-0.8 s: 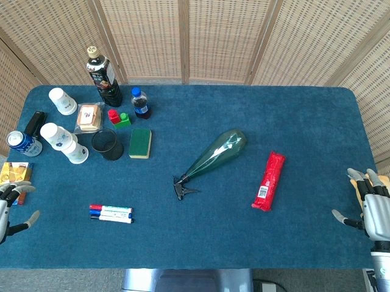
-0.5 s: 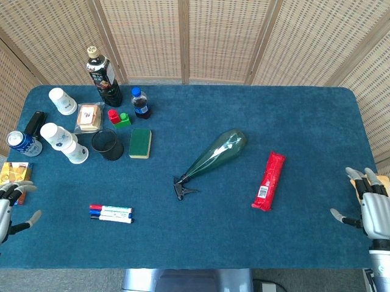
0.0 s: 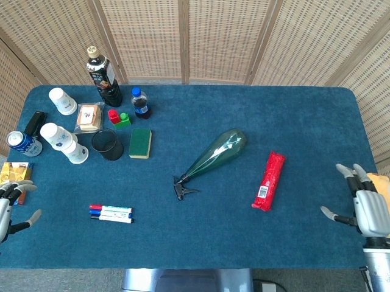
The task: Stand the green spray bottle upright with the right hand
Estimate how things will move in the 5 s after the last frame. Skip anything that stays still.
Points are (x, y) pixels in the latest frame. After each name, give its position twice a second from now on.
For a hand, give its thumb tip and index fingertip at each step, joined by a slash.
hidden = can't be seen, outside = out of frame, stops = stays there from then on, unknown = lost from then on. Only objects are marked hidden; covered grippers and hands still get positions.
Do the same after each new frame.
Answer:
green spray bottle: (214, 158) (214, 158) (214, 158) (214, 158) (214, 158) (214, 158) (223, 162) (221, 165) (215, 154) (213, 146) (219, 146)
right robot hand: (321, 207)/(337, 165) (274, 193)/(273, 153) (234, 183)/(219, 146) (219, 183)/(197, 155) (212, 184)/(188, 160) (213, 182)/(188, 161) (214, 181)/(194, 158) (207, 183)/(191, 160) (203, 163)/(197, 141) (203, 147)/(207, 125) (215, 140)/(222, 119)

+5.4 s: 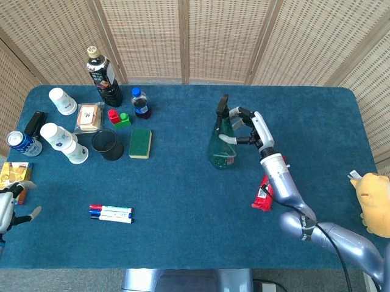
green spray bottle: (222, 139) (229, 145) (235, 147) (236, 150) (236, 152) (237, 151) (245, 151) stops
left robot hand: (40, 207)/(36, 187) (42, 206)/(38, 186) (42, 207)/(38, 186) (42, 208)/(39, 187) (43, 208)/(40, 187) (44, 208)/(40, 187) (45, 208)/(41, 187) (45, 207)/(42, 186) (47, 207)/(43, 186) (49, 207)/(46, 186) (51, 207)/(48, 184)
right robot hand: (219, 136)/(227, 114) (227, 144)/(235, 123) (231, 147)/(239, 127) (233, 152)/(240, 131) (233, 155)/(238, 133) (234, 156)/(237, 132) (233, 156)/(236, 129) (234, 157)/(237, 128) (238, 158)/(242, 126) (247, 158)/(252, 124) (279, 164)/(287, 131)

